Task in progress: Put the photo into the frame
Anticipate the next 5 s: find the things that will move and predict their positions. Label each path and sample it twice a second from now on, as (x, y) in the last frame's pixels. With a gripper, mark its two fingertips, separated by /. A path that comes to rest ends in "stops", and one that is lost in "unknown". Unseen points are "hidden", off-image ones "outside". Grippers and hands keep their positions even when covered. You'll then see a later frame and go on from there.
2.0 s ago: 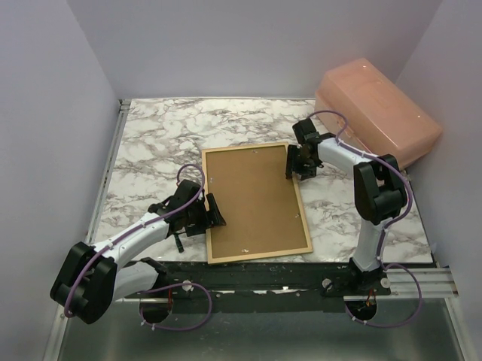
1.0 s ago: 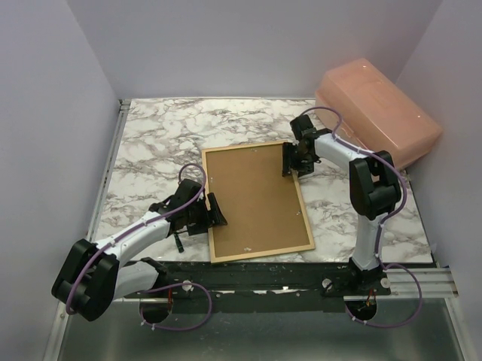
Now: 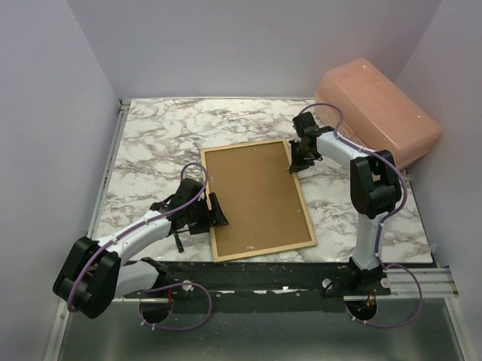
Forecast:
wooden picture frame: (254, 196) (259, 202) stops
robot's right gripper: (293, 172)/(294, 172) (294, 182)/(306, 183) (291, 180)/(306, 181) (301, 180)/(303, 181) (295, 179)/(307, 180) (299, 177)/(303, 177) (299, 177)/(303, 177) (294, 175)/(305, 177) (301, 176)/(302, 177) (304, 177)/(307, 177) (297, 172)/(315, 175)

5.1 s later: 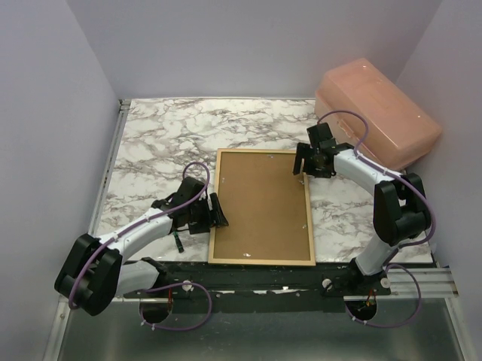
robot's left gripper: (209, 229)/(227, 223) (200, 214)/(219, 208) (207, 181)/(227, 177) (209, 180)/(225, 178) (217, 178)/(219, 178) (213, 179)/(219, 178) (205, 175)/(222, 173) (212, 182)/(223, 181) (217, 182)/(218, 182) (209, 183)/(223, 182) (204, 217)/(222, 212)
robot's right gripper: (296, 172)/(316, 175) (295, 190)/(316, 195) (294, 190)/(315, 197) (294, 190)/(314, 197) (294, 190)/(314, 197) (294, 190)/(314, 197) (294, 190)/(314, 197) (293, 190)/(313, 197) (293, 190)/(312, 198) (293, 192)/(313, 199) (300, 200)/(322, 208)

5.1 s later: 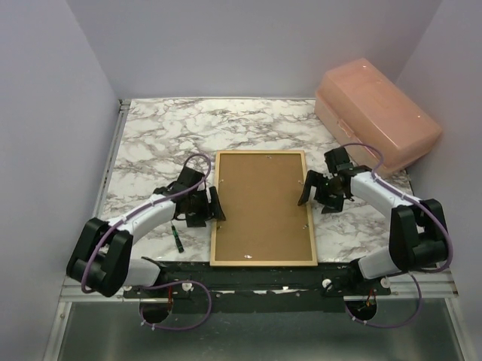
wooden picture frame: (262, 205) (267, 202) (251, 200) (250, 204) (250, 204) (250, 203) (247, 202) (263, 199) (265, 206) (258, 206) (253, 205)
robot's left gripper: (207, 224)/(225, 218) (226, 235)/(241, 228) (248, 256)/(264, 249) (254, 232)/(267, 227) (191, 188)/(212, 178) (174, 199)/(197, 192) (175, 200)/(194, 196) (194, 213)/(214, 214) (201, 241)/(222, 239) (191, 233)/(218, 228) (197, 221)/(223, 214)
robot's right gripper: (300, 203)/(322, 211) (292, 193)/(314, 200) (258, 164)/(279, 167) (279, 172)/(302, 177) (296, 212)/(320, 219) (288, 223)/(310, 234) (282, 218)/(304, 229) (300, 204)/(323, 214) (303, 201)/(327, 208) (294, 200)/(316, 206) (299, 210)/(322, 215)

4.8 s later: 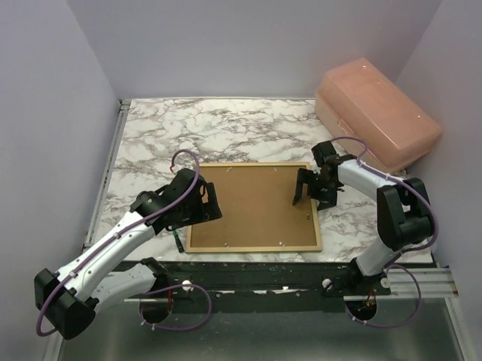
small green and black screwdriver: (175, 234) (173, 235) (168, 236) (159, 237) (154, 236) stops
robot's left gripper: (194, 221)/(220, 215) (200, 226)/(225, 219) (201, 229)/(226, 222) (185, 224)/(210, 214) (175, 220)/(199, 208) (181, 222)/(204, 213) (195, 241)/(219, 237) (195, 240)/(221, 233) (187, 215)/(210, 208) (192, 208)/(208, 204) (195, 204)/(197, 204)
robot's right gripper: (295, 202)/(318, 208) (298, 214)/(318, 218) (309, 217)/(310, 217) (299, 214)/(320, 218) (291, 212)/(313, 219) (289, 212)/(310, 220) (299, 212)/(322, 218) stops

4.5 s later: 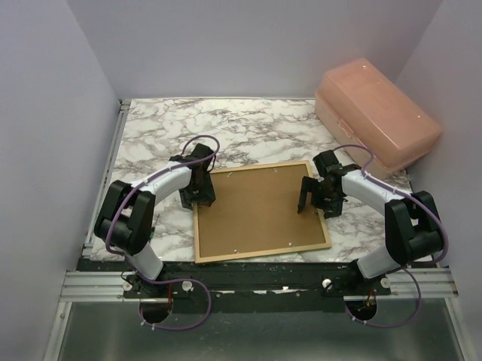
wooden picture frame: (258, 209) (258, 209) (258, 208) (258, 208) (259, 205) (264, 193) (264, 193) (261, 192) (247, 182) (247, 182) (253, 178)
robot's left gripper: (192, 208)/(208, 204) (195, 204)/(197, 204) (183, 207)/(205, 202) (189, 237)/(211, 228) (197, 239)/(218, 229) (198, 203)/(219, 193) (182, 200)/(207, 191) (191, 215)/(212, 207) (199, 220)/(219, 214) (215, 223)/(239, 223) (227, 208)/(252, 218)
robot's right gripper: (299, 210)/(323, 217) (299, 210)/(323, 217) (299, 208)/(324, 215) (302, 213)/(325, 223) (300, 215)/(323, 225) (285, 203)/(307, 214) (301, 202)/(324, 211) (297, 209)/(320, 218) (286, 200)/(308, 208) (297, 220)/(310, 226) (304, 223)/(305, 223)

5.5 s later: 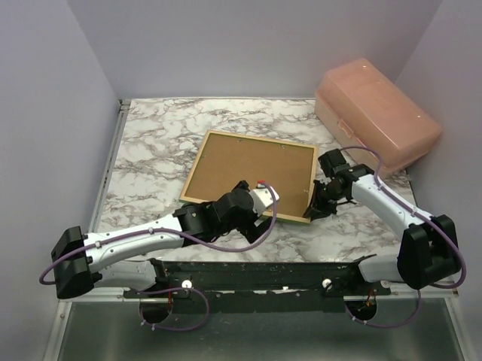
wooden picture frame: (253, 174) (252, 174) (249, 175) (247, 175) (236, 178) (219, 181) (215, 183) (214, 184) (212, 185) (211, 183) (208, 178)
robot's left gripper: (246, 202)/(263, 226) (256, 203)/(264, 231) (257, 199)/(261, 219) (256, 200)/(258, 209) (249, 199)/(250, 206) (231, 198)/(233, 206) (226, 199)/(229, 207) (227, 199)/(229, 207) (226, 201)/(229, 209) (227, 188)/(238, 212) (232, 172)/(255, 201)
robot's right gripper: (307, 217)/(309, 218) (308, 213)/(310, 214) (306, 213)/(308, 214) (300, 206)/(312, 211) (299, 175)/(321, 179) (306, 197)/(322, 173) (297, 219)/(301, 184) (286, 222)/(284, 193) (266, 216)/(265, 199) (266, 211)/(265, 198) (267, 203)/(268, 190)

